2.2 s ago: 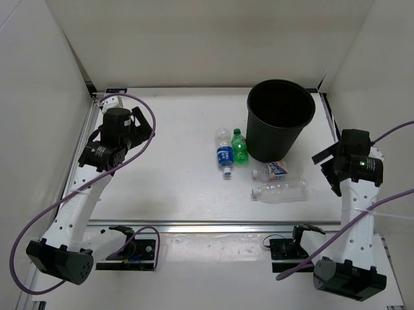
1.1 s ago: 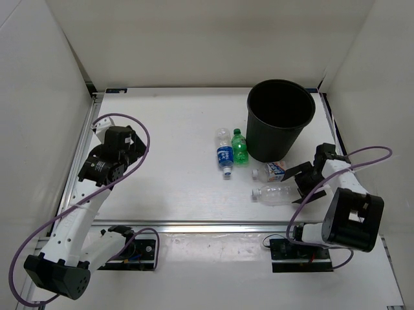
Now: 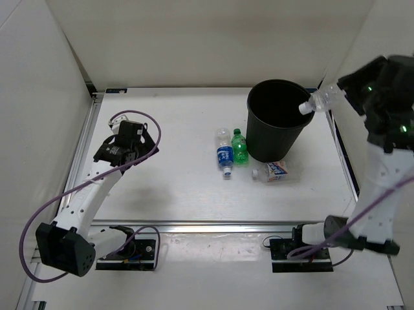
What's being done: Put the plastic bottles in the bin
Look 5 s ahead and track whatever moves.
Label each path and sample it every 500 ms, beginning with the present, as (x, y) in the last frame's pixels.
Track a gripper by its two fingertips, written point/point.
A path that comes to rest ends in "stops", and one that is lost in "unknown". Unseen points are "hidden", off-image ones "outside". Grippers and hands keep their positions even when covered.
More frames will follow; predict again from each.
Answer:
clear unlabelled bottle: (325, 98) (270, 102) hidden hidden hidden hidden hidden hidden hidden hidden hidden
clear bottle with orange and blue label: (278, 171) (278, 171) (278, 171) (278, 171) (277, 172) (282, 169) (304, 138) (300, 96) (268, 112) stops
robot's left gripper: (133, 161)/(153, 149) (133, 160)/(154, 148) (133, 160)/(154, 148) (133, 161)/(154, 150) (132, 162)/(153, 151) (131, 163)/(151, 151) (133, 165)/(152, 152) (153, 159)/(172, 148) (194, 131)/(213, 126) (209, 145)/(227, 141) (217, 149)/(230, 146)
robot's right gripper: (340, 79)/(352, 94) (316, 92)/(336, 111) (308, 155)/(312, 179) (298, 155)/(301, 177) (288, 156)/(293, 175) (288, 175)/(293, 189) (325, 119)/(332, 138) (310, 62)/(328, 79) (308, 89)/(333, 104) (318, 118)/(343, 135) (322, 130)/(349, 147)

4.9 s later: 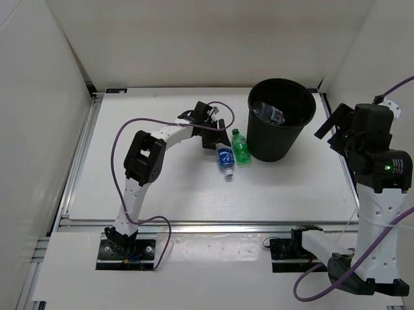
blue-labelled water bottle: (224, 154) (217, 125) (252, 54) (284, 113) (285, 124) stops
green bottle: (241, 147) (239, 147) (239, 147) (239, 147) (239, 147) (239, 147) (238, 149) (239, 157) (218, 130) (262, 51) (287, 114)
robot's left gripper: (217, 149)/(230, 145) (205, 112)/(219, 108) (242, 40)/(257, 40) (235, 78)/(256, 78) (194, 105)/(209, 100) (212, 130)/(226, 124) (228, 140)/(240, 134) (237, 149)/(245, 145) (199, 126)/(208, 120) (253, 42)/(264, 41) (232, 75)/(252, 72)
robot's right gripper: (323, 129)/(349, 146) (313, 139)/(337, 156) (311, 139)/(335, 155) (316, 155)/(341, 172) (309, 159)/(332, 177) (312, 160)/(336, 177) (313, 163)/(338, 179) (314, 164)/(340, 179) (307, 167)/(331, 183) (307, 162)/(331, 178) (308, 159)/(332, 176)

